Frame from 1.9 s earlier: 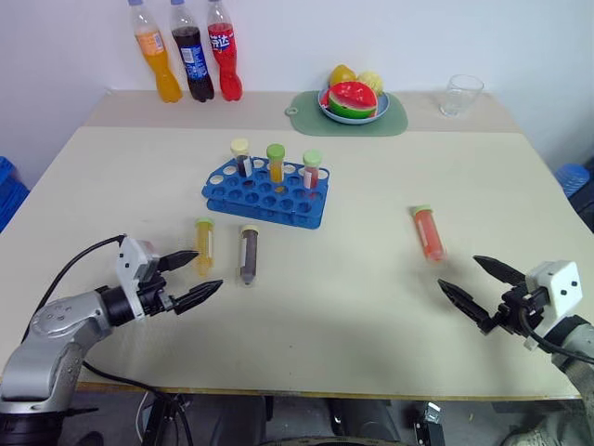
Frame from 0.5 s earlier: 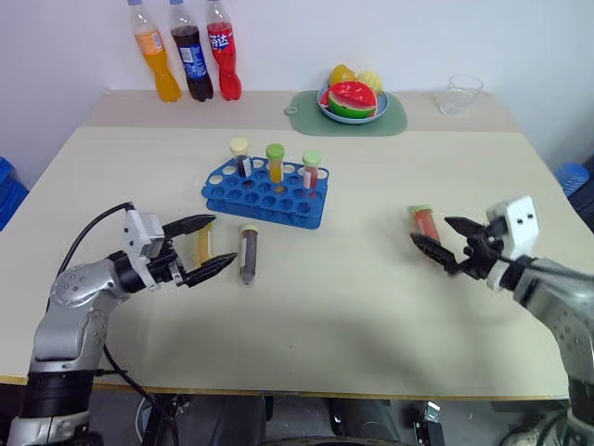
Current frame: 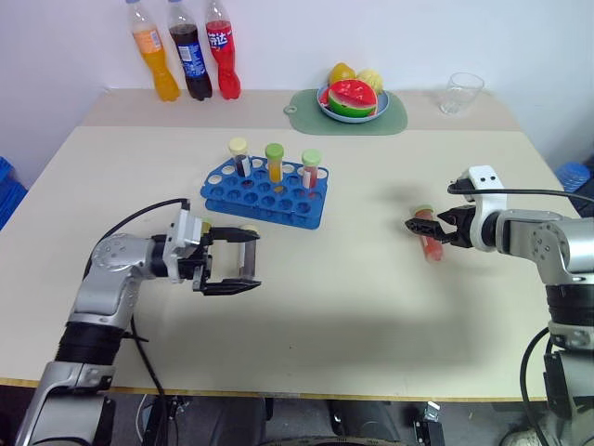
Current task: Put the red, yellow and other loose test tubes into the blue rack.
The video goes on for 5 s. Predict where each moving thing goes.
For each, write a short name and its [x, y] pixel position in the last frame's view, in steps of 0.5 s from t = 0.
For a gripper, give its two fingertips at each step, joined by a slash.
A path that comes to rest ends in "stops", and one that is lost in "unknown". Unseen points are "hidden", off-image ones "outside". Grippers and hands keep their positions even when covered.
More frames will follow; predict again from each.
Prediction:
red test tube with green cap: [428, 233] [426, 233] [428, 234] [375, 203] [323, 173] [302, 176] [287, 178] stops
yellow test tube with green cap: [202, 246] [200, 246] [202, 246] [202, 246] [201, 246] [199, 248] [195, 250] [193, 251] stops
blue test tube rack: [266, 194] [265, 194] [265, 194] [265, 194] [265, 194] [262, 194] [257, 194] [256, 194] [254, 194] stops
dark test tube with cream cap: [241, 163] [239, 163] [241, 163] [240, 163] [239, 163] [237, 163] [232, 164] [231, 164] [228, 164] stops
yellow test tube with green cap: [275, 167] [273, 167] [275, 167] [274, 167] [274, 167] [271, 167] [265, 167] [264, 167] [262, 167] stops
red test tube with green cap: [310, 174] [308, 174] [310, 174] [310, 174] [309, 174] [306, 173] [301, 173] [300, 173] [298, 172] stops
left gripper: [260, 237]/[262, 283] [265, 239]/[266, 284] [263, 242]/[265, 287] [246, 234]/[254, 276] [230, 226]/[244, 266] [219, 218]/[239, 254] [210, 212]/[233, 244] [208, 213]/[232, 245] [202, 213]/[227, 246] stops
right gripper: [405, 223]/[436, 216] [412, 227]/[431, 225] [415, 232]/[429, 227] [362, 203]/[380, 195] [310, 173]/[330, 163] [289, 173]/[309, 165] [274, 174]/[294, 168] [277, 175]/[298, 170] [278, 174]/[298, 170] [278, 178]/[302, 171] [279, 197]/[309, 180]

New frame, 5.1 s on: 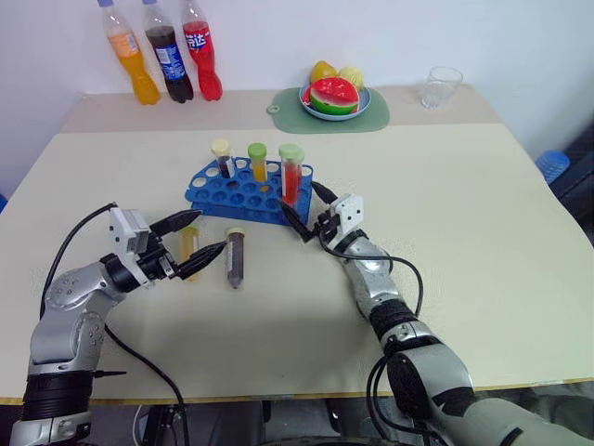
red test tube with green cap: [290, 177] [304, 181] [297, 171] [301, 173] [303, 182] [303, 187] [305, 187] [312, 187] [316, 186] stops
yellow test tube with green cap: [189, 252] [189, 252] [190, 252] [190, 252] [190, 252] [189, 252] [191, 251] [198, 248] [202, 246] stops
dark test tube with cream cap: [236, 257] [236, 257] [237, 257] [237, 257] [237, 257] [236, 257] [237, 257] [243, 255] [247, 254] stops
blue test tube rack: [251, 193] [251, 193] [256, 189] [257, 189] [259, 190] [260, 189] [262, 188] [269, 187] [273, 187] stops
dark test tube with cream cap: [226, 164] [226, 164] [228, 164] [229, 164] [231, 164] [230, 164] [232, 164] [240, 163] [245, 162] stops
yellow test tube with green cap: [259, 166] [259, 166] [264, 163] [265, 163] [266, 164] [265, 163] [267, 162] [276, 162] [280, 162] stops
red test tube with green cap: [295, 172] [295, 172] [300, 164] [301, 164] [302, 164] [301, 162] [303, 162] [311, 162] [316, 162] stops
left gripper: [202, 211]/[227, 242] [207, 216]/[233, 246] [207, 219]/[233, 249] [210, 221]/[236, 250] [210, 220]/[236, 250] [209, 219]/[235, 248] [200, 217]/[225, 242] [179, 231]/[203, 253] [191, 225]/[223, 233] [224, 230]/[242, 235] [240, 223]/[262, 231]
right gripper: [279, 201]/[311, 182] [287, 188]/[316, 170] [291, 183]/[306, 175] [293, 185]/[309, 177] [296, 195]/[311, 187] [302, 210]/[330, 186] [329, 227]/[354, 198] [326, 228]/[345, 192] [349, 263]/[357, 217] [350, 252]/[362, 208] [352, 246]/[366, 203]

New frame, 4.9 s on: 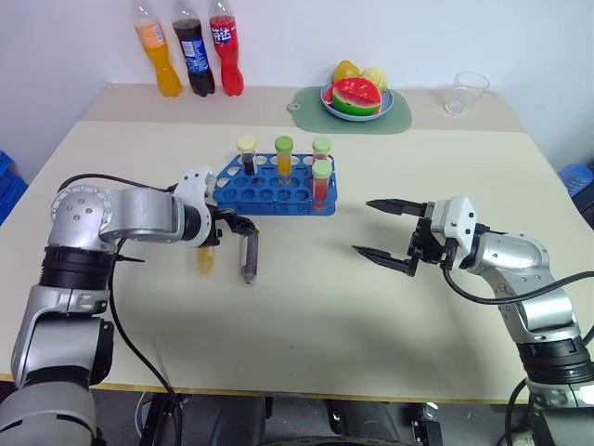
dark test tube with cream cap: [249, 253] [249, 253] [250, 253] [251, 253] [257, 250] [226, 191] [225, 161] [237, 157] [245, 183] [258, 217] [265, 231]
left gripper: [238, 222]/[258, 231] [246, 228]/[275, 232] [237, 246]/[273, 240] [242, 250]/[261, 245] [249, 247]/[265, 242] [223, 183]/[237, 183] [215, 152]/[235, 153] [229, 146]/[244, 146] [230, 164]/[242, 163] [233, 186]/[244, 187] [209, 210]/[226, 210]
right gripper: [352, 245]/[366, 203] [353, 248]/[368, 206] [353, 250]/[372, 209] [355, 259]/[371, 216] [354, 262]/[368, 216] [354, 247]/[369, 204] [358, 240]/[372, 199] [360, 241]/[375, 200] [361, 242]/[376, 201] [361, 242]/[377, 201] [356, 241]/[371, 201]

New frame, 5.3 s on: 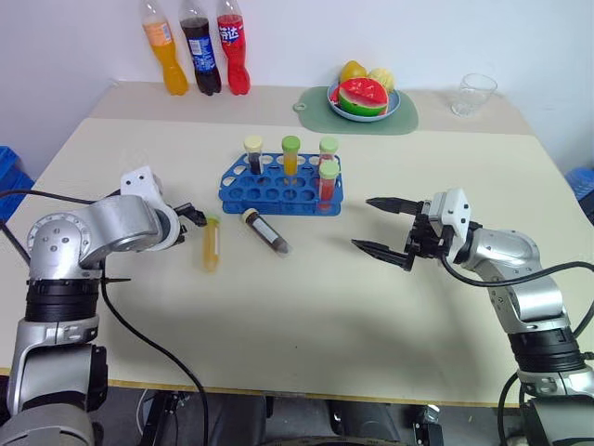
yellow test tube with green cap: [211, 242] [205, 246] [198, 249] [200, 206] [235, 146] [270, 163] [281, 168] [287, 173] [283, 175] [285, 178] [286, 183]
left gripper: [184, 226]/[206, 224] [189, 238]/[211, 231] [188, 245]/[207, 239] [193, 200]/[212, 198] [222, 142]/[248, 140] [257, 156]/[282, 155] [269, 162]/[293, 162] [276, 169]/[300, 171] [274, 177]/[298, 179] [275, 179]/[300, 180] [274, 171]/[304, 177]
right gripper: [351, 240]/[365, 201] [347, 251]/[358, 208] [343, 264]/[349, 216] [341, 261]/[345, 213] [350, 254]/[355, 207] [367, 255]/[375, 209] [373, 260]/[383, 215] stops

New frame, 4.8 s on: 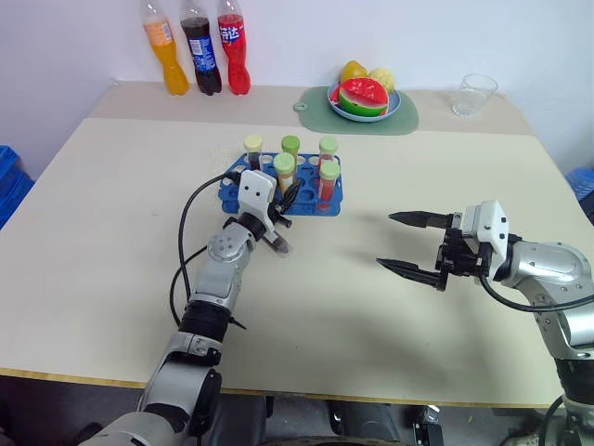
dark test tube with cream cap: [266, 231] [265, 231] [272, 230] [272, 230] [280, 228] [285, 229] [284, 229] [273, 229] [243, 227] [206, 205] [177, 143]
left gripper: [277, 179]/[301, 180] [270, 159]/[309, 171] [239, 185]/[252, 189] [235, 200]/[257, 203] [268, 204]/[297, 197] [270, 227]/[298, 212] [272, 233]/[294, 220] [267, 234]/[280, 224] [239, 228]/[252, 221] [203, 203]/[216, 201] [167, 140]/[189, 142]
right gripper: [375, 259]/[388, 216] [373, 259]/[385, 216] [365, 258]/[376, 216] [364, 258]/[375, 215] [365, 260]/[378, 219] [364, 261]/[378, 219] [363, 262]/[378, 220] [361, 261]/[375, 219] [356, 257]/[369, 216] [351, 252]/[364, 214] [345, 239]/[364, 204]

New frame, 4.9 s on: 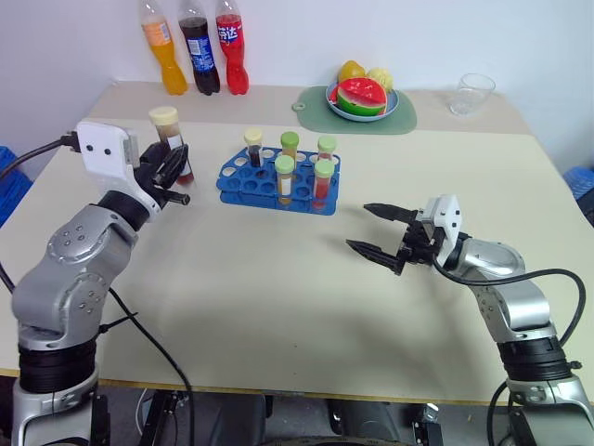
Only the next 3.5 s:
dark test tube with cream cap: [174, 146] [188, 130] [228, 146] [250, 163] [239, 163] [251, 171] [250, 178] [251, 178]
left gripper: [163, 143]/[187, 145] [179, 127]/[200, 128] [218, 139]/[239, 140] [238, 155]/[258, 155] [227, 156]/[249, 156] [241, 168]/[262, 169] [235, 170]/[270, 184] [217, 197]/[251, 214]
right gripper: [345, 240]/[363, 205] [345, 234]/[369, 199] [349, 230]/[376, 194] [355, 234]/[383, 199] [355, 230]/[382, 194] [355, 230]/[383, 194] [357, 232]/[385, 198] [367, 242]/[396, 213]

